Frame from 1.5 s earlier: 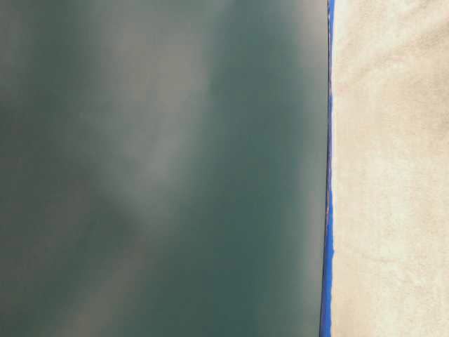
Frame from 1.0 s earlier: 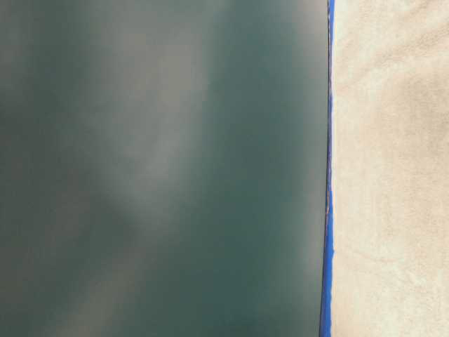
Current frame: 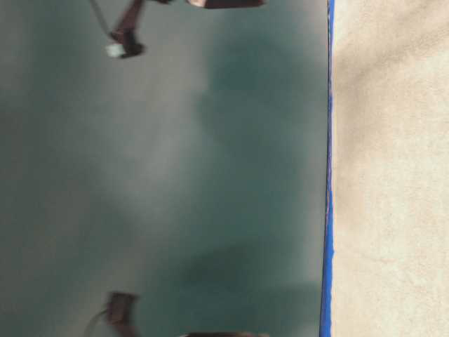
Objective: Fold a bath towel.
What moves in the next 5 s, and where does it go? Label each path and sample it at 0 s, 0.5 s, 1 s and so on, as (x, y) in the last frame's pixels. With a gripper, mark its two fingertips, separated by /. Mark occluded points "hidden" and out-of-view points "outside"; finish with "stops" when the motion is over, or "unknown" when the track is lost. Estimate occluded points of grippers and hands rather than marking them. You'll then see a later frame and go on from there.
cream bath towel: (391, 168) (391, 168) (391, 168) (388, 172) (369, 172) (400, 169) (430, 173) (441, 171) stops
left gripper: (269, 336)/(269, 336) (302, 331)/(302, 333) (336, 326)/(336, 330) (327, 332)/(327, 335) outside outside outside outside outside outside outside
right gripper: (265, 3)/(264, 0) (300, 7)/(299, 4) (334, 11)/(334, 7) (336, 12)/(336, 8) (298, 2)/(297, 2) outside outside outside outside outside outside

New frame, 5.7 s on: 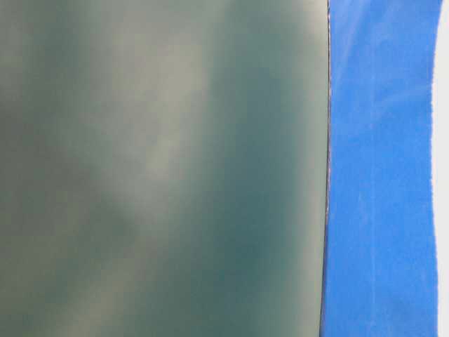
cream bath towel: (442, 168) (391, 167) (340, 166) (296, 171) (264, 186) (295, 178) (346, 164) (377, 156) (388, 151) (395, 147) (395, 147)
right gripper: outside outside outside outside (107, 15)/(109, 10) (152, 17)/(155, 12) (211, 20)/(215, 14) (267, 75)/(270, 69) (286, 66)/(287, 61) (300, 34)/(299, 30) (341, 3)/(339, 2)

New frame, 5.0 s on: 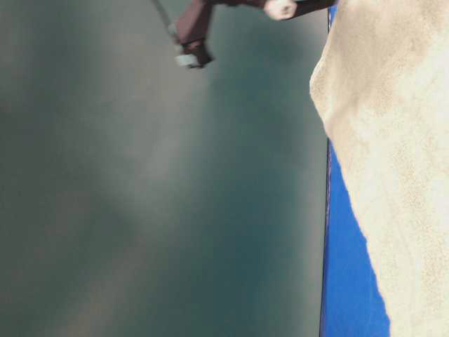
cream bath towel: (395, 147) (395, 147) (395, 147) (397, 155) (401, 176) (403, 193) (401, 192) (398, 191) stops
right gripper: (344, 1)/(341, 0) (348, 1)/(346, 0) (352, 1)/(351, 0) (361, 57)/(360, 54) (386, 187)/(386, 181) (433, 228)/(433, 220) (394, 165)/(394, 158) (354, 102)/(354, 96) (332, 61)/(332, 55) (336, 54)/(336, 49) (335, 49)/(335, 43)

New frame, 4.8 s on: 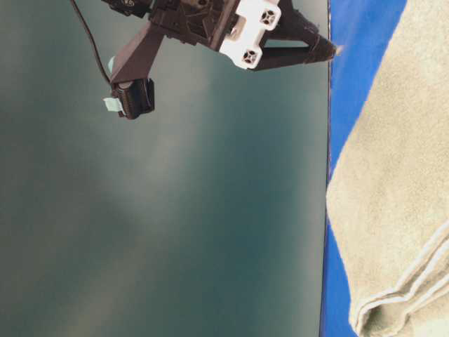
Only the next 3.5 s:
cream bath towel: (397, 191) (397, 191) (396, 190) (393, 186) (389, 182) (386, 179) stops
left gripper: outside outside outside outside outside (358, 51)/(313, 33) (252, 117)/(248, 106) (107, 279)/(101, 272)
right gripper: (337, 53)/(337, 47) (333, 37)/(333, 32) (330, 3)/(330, 0) outside outside outside outside outside

